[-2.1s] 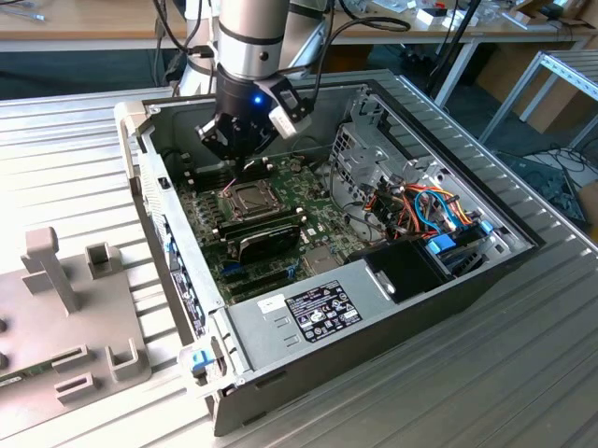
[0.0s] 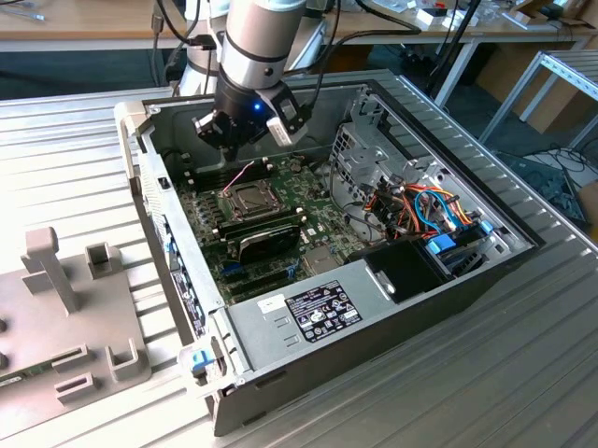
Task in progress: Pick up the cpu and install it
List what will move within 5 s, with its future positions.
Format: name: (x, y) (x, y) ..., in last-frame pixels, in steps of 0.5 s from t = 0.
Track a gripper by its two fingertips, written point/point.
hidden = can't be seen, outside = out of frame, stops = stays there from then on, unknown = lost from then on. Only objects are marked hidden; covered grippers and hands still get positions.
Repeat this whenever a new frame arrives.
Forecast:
gripper: (228, 157)/(227, 157) (228, 159)/(228, 159) (230, 160)/(230, 160) (234, 161)/(234, 161) (235, 164)/(235, 164) (235, 166)/(235, 167) stops

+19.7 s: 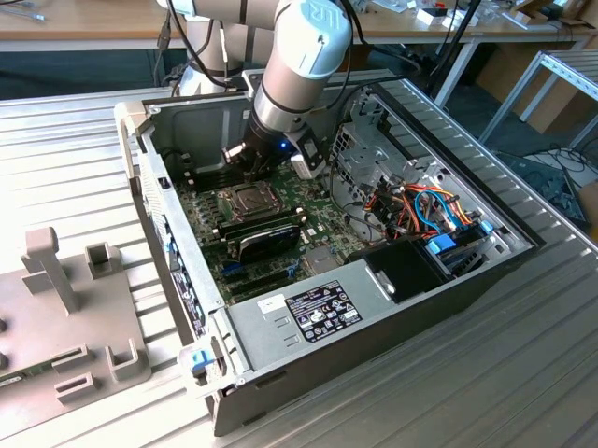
gripper: (249, 179)/(248, 179) (249, 179)/(248, 179) (249, 176)/(249, 176) (249, 174)/(249, 174) (249, 171)/(249, 171) (249, 170)/(249, 171) (241, 171)/(241, 171) (232, 170)/(232, 170) stops

